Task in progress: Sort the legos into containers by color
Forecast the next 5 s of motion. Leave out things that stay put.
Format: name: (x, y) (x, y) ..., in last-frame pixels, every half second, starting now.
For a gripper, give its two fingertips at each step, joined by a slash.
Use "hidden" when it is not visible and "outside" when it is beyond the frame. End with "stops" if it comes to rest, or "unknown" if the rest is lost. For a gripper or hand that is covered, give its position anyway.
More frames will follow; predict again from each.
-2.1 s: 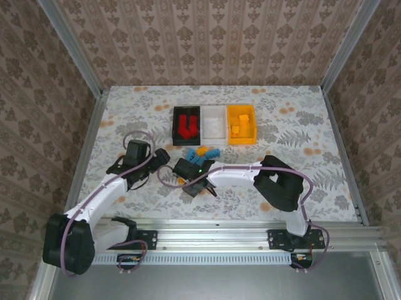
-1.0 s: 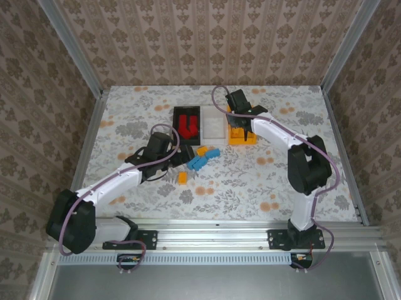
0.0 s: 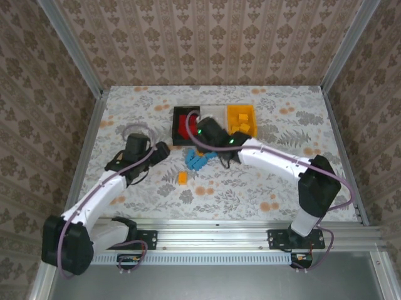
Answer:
yellow lego brick: (182, 178) hidden (185, 184) (186, 185) (186, 184) hidden hidden hidden (237, 123) stops
robot's left gripper: (149, 161)/(165, 150) (126, 175)/(141, 160) (133, 176)/(147, 161) (133, 175)/(147, 161) (135, 174)/(148, 160) (135, 174)/(148, 160) (139, 173)/(153, 159) (166, 164)/(183, 155) (169, 162)/(186, 154) (162, 160)/(179, 151) (159, 161)/(172, 156)
robot's right gripper: (201, 141)/(212, 136) (180, 181)/(194, 175) (176, 181)/(188, 176) (177, 182)/(191, 175) (178, 187)/(191, 179) (180, 186)/(190, 180) (182, 173)/(192, 168) (229, 121)/(240, 120) (235, 116)/(247, 116) (217, 128)/(230, 125) (208, 151)/(219, 147)

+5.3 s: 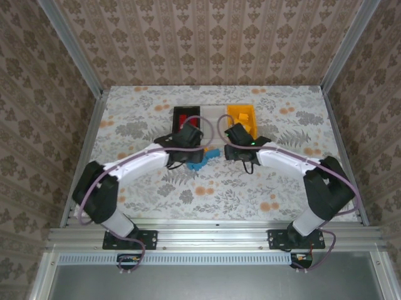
blue lego brick: (200, 163) (200, 163) hidden hidden hidden hidden hidden hidden hidden (212, 131) (212, 131)
blue lego brick: (194, 162) (194, 162) hidden hidden hidden (184, 166) (184, 166) (184, 166) (184, 166) (184, 167) hidden
robot's left gripper: (187, 154)/(198, 155) (195, 148)/(205, 152) (199, 159)/(207, 162) (200, 171)/(207, 174) (204, 168)/(208, 171) (209, 124)/(214, 125) (212, 127)/(217, 128) (209, 126)/(219, 129) (184, 150)/(197, 154) (180, 163)/(190, 165) (187, 166)/(193, 168)
robot's right gripper: (230, 152)/(240, 151) (233, 152)/(243, 152) (233, 154)/(244, 154) (234, 153)/(245, 153) (236, 153)/(246, 152) (240, 149)/(251, 149) (241, 147)/(252, 148) (242, 147)/(253, 147) (239, 148)/(251, 148) stops

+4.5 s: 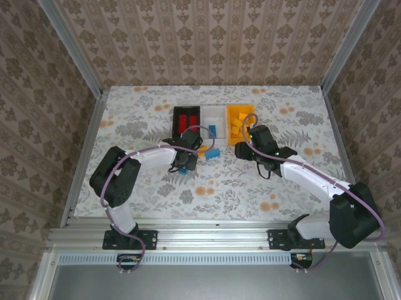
blue lego brick: (184, 167) hidden hidden (216, 127) hidden hidden (219, 126) (219, 126) hidden hidden (219, 126)
blue lego brick: (212, 154) (212, 154) (212, 154) (212, 154) (212, 154) (212, 154) hidden hidden hidden hidden (212, 126)
robot's left gripper: (180, 163)/(190, 165) (187, 166)/(193, 168) (208, 119)/(214, 120) (211, 122)/(218, 124) (209, 130)/(218, 133) (213, 147)/(222, 153) (214, 153)/(221, 159) (215, 159)/(219, 162) (212, 139)/(216, 142) (215, 117)/(219, 119) (207, 120)/(219, 125)

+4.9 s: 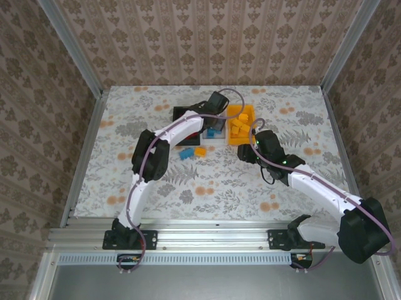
blue lego brick: (187, 153) hidden hidden hidden hidden hidden hidden hidden hidden (212, 124) (212, 124)
robot's left gripper: (208, 119)/(219, 124) (190, 129)/(202, 134) (182, 147)/(193, 151) (182, 152)/(192, 156) (186, 157)/(192, 159) (183, 155)/(187, 157) (184, 153)/(187, 155) (197, 132)/(201, 133) (210, 125)/(216, 127) (200, 116)/(215, 121) (164, 143)/(180, 144)
robot's right gripper: (241, 149)/(253, 150) (240, 150)/(252, 150) (238, 151)/(250, 151) (238, 152)/(250, 152) (237, 153)/(249, 152) (237, 153)/(249, 152) (237, 153)/(249, 153) (237, 153)/(249, 153) (237, 153)/(249, 152) (218, 163)/(232, 158) (195, 165)/(210, 156)

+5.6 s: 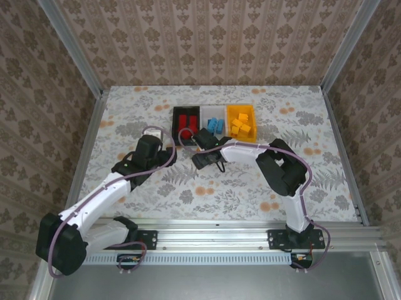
robot's left gripper: (155, 152)/(172, 152) (157, 151)/(173, 151) (157, 152)/(174, 151) (157, 153)/(173, 153) (157, 153)/(173, 153) (157, 153)/(174, 153) (157, 153)/(174, 152) (160, 154)/(176, 154) (171, 150)/(189, 151) (171, 151)/(192, 153) (164, 142)/(187, 145)
robot's right gripper: (199, 162)/(212, 154) (195, 163)/(206, 156) (194, 160)/(205, 152) (194, 158)/(202, 153) (198, 158)/(205, 154) (196, 159)/(206, 153) (199, 158)/(204, 154) (204, 145)/(210, 142) (236, 119)/(243, 118) (234, 123)/(245, 121) (230, 116)/(252, 114)

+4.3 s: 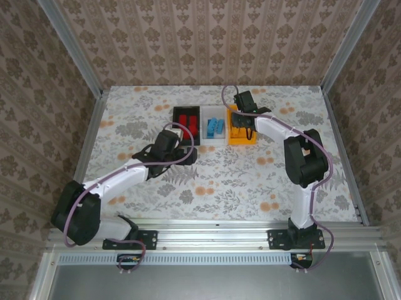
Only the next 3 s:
robot's left gripper: (172, 151)/(193, 153) (171, 149)/(193, 153) (153, 139)/(178, 140) (121, 146)/(146, 145) (114, 149)/(136, 148) (117, 140)/(139, 139) (119, 142)/(141, 142)
robot's right gripper: (236, 120)/(243, 119) (234, 122)/(248, 120) (230, 120)/(253, 116) (257, 136)/(280, 134) (260, 139)/(282, 136) (269, 143)/(291, 143) (269, 137)/(291, 137)

